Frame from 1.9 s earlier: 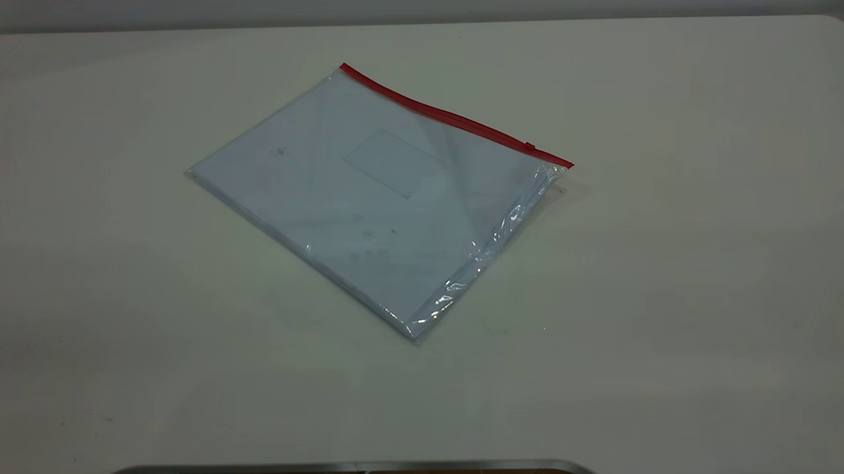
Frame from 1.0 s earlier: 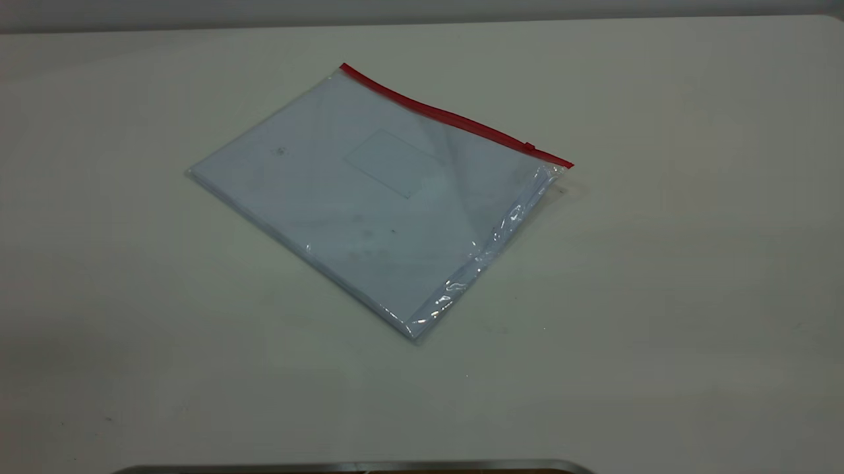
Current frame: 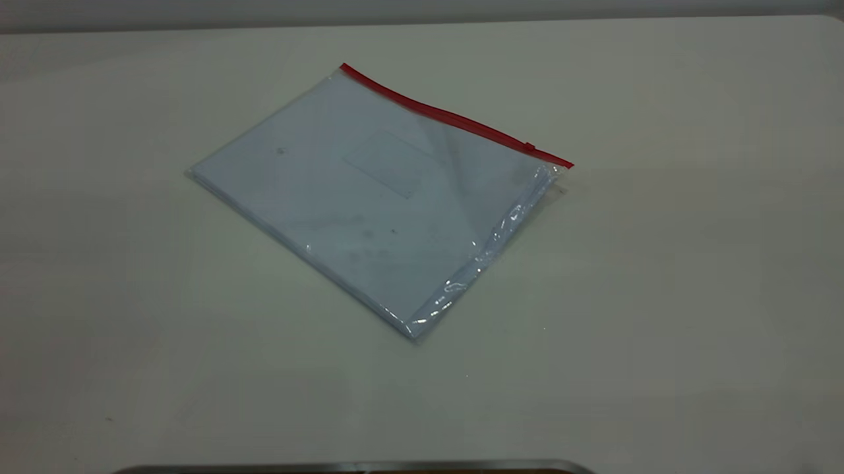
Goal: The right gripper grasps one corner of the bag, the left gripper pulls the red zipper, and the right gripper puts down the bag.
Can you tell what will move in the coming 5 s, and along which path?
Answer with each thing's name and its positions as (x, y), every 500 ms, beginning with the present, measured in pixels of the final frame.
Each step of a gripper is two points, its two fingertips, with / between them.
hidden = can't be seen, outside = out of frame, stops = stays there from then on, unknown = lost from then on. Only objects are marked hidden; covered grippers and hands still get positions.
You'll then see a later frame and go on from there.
clear plastic bag with red zipper: (384, 195) (384, 195) (384, 195) (384, 195) (384, 195) (384, 195) (384, 195) (384, 195) (384, 195) (385, 196) (387, 215)
robot's right gripper: outside outside (663, 126)/(702, 127) (575, 171)/(599, 174) (542, 158)/(558, 170) (560, 147)/(571, 163) (522, 179)/(538, 191) (563, 180)/(579, 193) (516, 175)/(534, 188) (504, 166)/(512, 172) (528, 134)/(529, 135)

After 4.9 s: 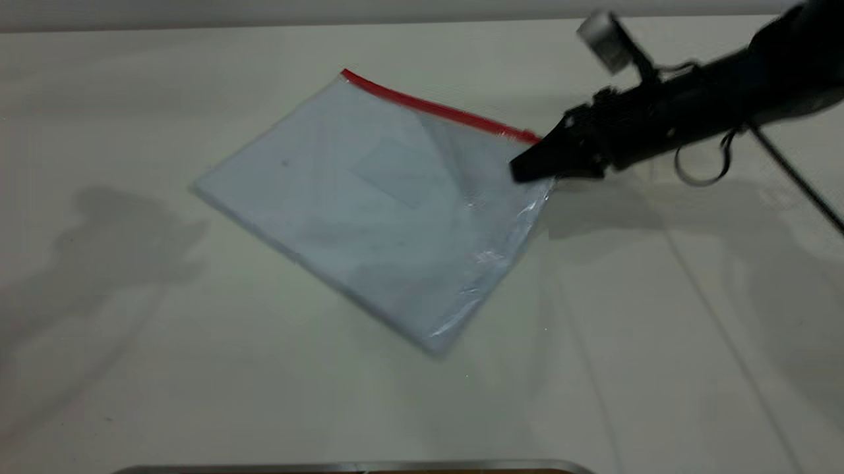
clear plastic bag with red zipper: (392, 201) (372, 258) (373, 273) (363, 266) (355, 263) (354, 263) (352, 263) (350, 262) (348, 261) (369, 242) (406, 211)
robot's left gripper: outside outside outside (347, 36)/(362, 33) (403, 93)/(413, 91) (422, 101)/(433, 102) (430, 85)/(437, 86) (429, 82)/(437, 83) (431, 92)/(436, 92) (433, 90)/(434, 90) (398, 90)/(399, 90)
robot's right gripper: (519, 171)/(520, 171) (453, 133)/(455, 134) (511, 129)/(512, 129) (439, 136)/(440, 136) (438, 129)/(439, 129) (438, 129)/(439, 129) (438, 129)/(439, 129) (432, 129)/(433, 129) (431, 128)/(432, 127) (444, 116)/(444, 116) (497, 73)/(498, 73)

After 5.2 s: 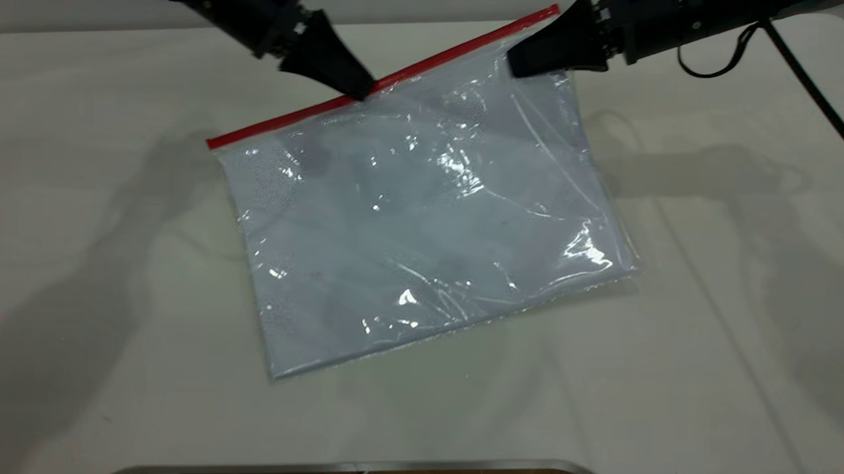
clear plastic bag with red zipper: (421, 199) (437, 186) (441, 184) (433, 173) (448, 199) (456, 212) stops
robot's left gripper: (363, 92)/(364, 92) (281, 124)/(283, 124) (252, 138)/(254, 139) (243, 92)/(246, 93) outside outside outside outside outside outside outside
robot's right gripper: (517, 60)/(518, 61) (531, 43)/(531, 43) (531, 43)/(532, 43) (534, 37)/(535, 38) (533, 79)/(550, 80) (617, 44)/(636, 53) outside outside outside outside outside

